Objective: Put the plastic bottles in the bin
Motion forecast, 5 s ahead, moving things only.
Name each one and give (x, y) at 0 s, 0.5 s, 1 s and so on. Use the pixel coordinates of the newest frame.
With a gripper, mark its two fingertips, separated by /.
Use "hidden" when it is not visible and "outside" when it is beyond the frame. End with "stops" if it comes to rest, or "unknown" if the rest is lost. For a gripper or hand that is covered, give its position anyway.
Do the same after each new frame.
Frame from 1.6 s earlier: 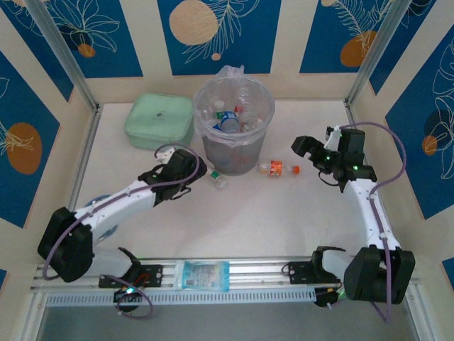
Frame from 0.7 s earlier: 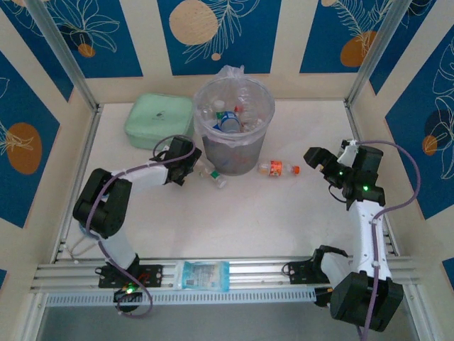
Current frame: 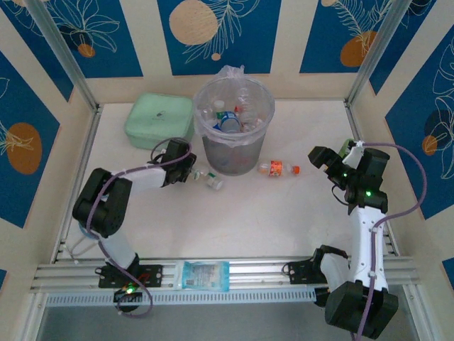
clear bottle with green label: (202, 175) (180, 151) (176, 121) (193, 82) (219, 86) (226, 101) (227, 105) (227, 108) stops
robot's left gripper: (186, 171)/(191, 159) (162, 153)/(167, 142) (145, 113)/(150, 101) (173, 69)/(180, 60) (209, 80)/(221, 76) (204, 82)/(225, 78) (217, 87)/(232, 87) (215, 98)/(229, 98) (193, 92)/(220, 92) (159, 136)/(188, 138) (153, 179)/(179, 174)
robot's right gripper: (313, 152)/(328, 165) (304, 148)/(316, 160) (273, 113)/(284, 122) (287, 118)/(297, 128) (296, 124)/(306, 134) (295, 128)/(305, 139) (294, 132)/(304, 142) (298, 153)/(309, 167) (292, 164)/(304, 185) (282, 166)/(294, 188) (277, 163)/(285, 183)

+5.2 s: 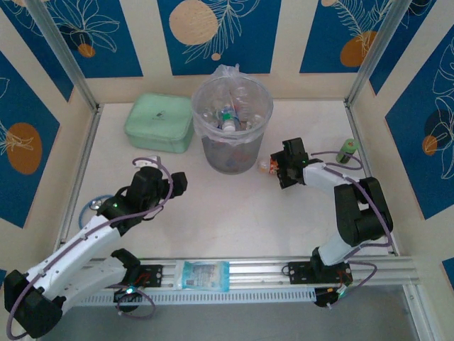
bottle with orange label and cap: (278, 168) (288, 169) (298, 163) (302, 118) (277, 79) (264, 90) (257, 98) (253, 97) stops
robot's left gripper: (155, 181)/(180, 176) (158, 183)/(183, 178) (165, 180)/(189, 174) (171, 183)/(194, 177) (169, 185)/(192, 179) (166, 186)/(188, 179) (166, 186)/(189, 180) (165, 187)/(188, 181) (165, 188)/(188, 181) (165, 188)/(188, 181) (159, 176)/(184, 171)
robot's right gripper: (276, 161)/(283, 179) (283, 162)/(286, 172) (298, 160)/(303, 168) (304, 127)/(312, 130) (266, 85)/(275, 84) (253, 100)/(265, 97) (248, 98)/(270, 88) (253, 94)/(262, 91) (249, 99)/(254, 98) (244, 101)/(250, 99) (242, 104)/(257, 100)

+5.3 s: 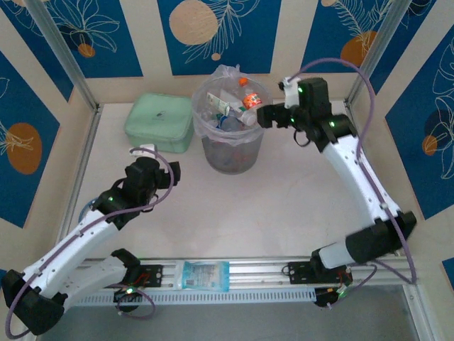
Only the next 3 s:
robot's left gripper: (143, 166)/(172, 163) (122, 173)/(150, 172) (128, 173)/(154, 176) (136, 161)/(161, 165) (135, 160)/(160, 164) stops
robot's right gripper: (262, 112)/(288, 107) (289, 165)/(315, 165) (283, 172)/(306, 172) (286, 158)/(309, 157) stops

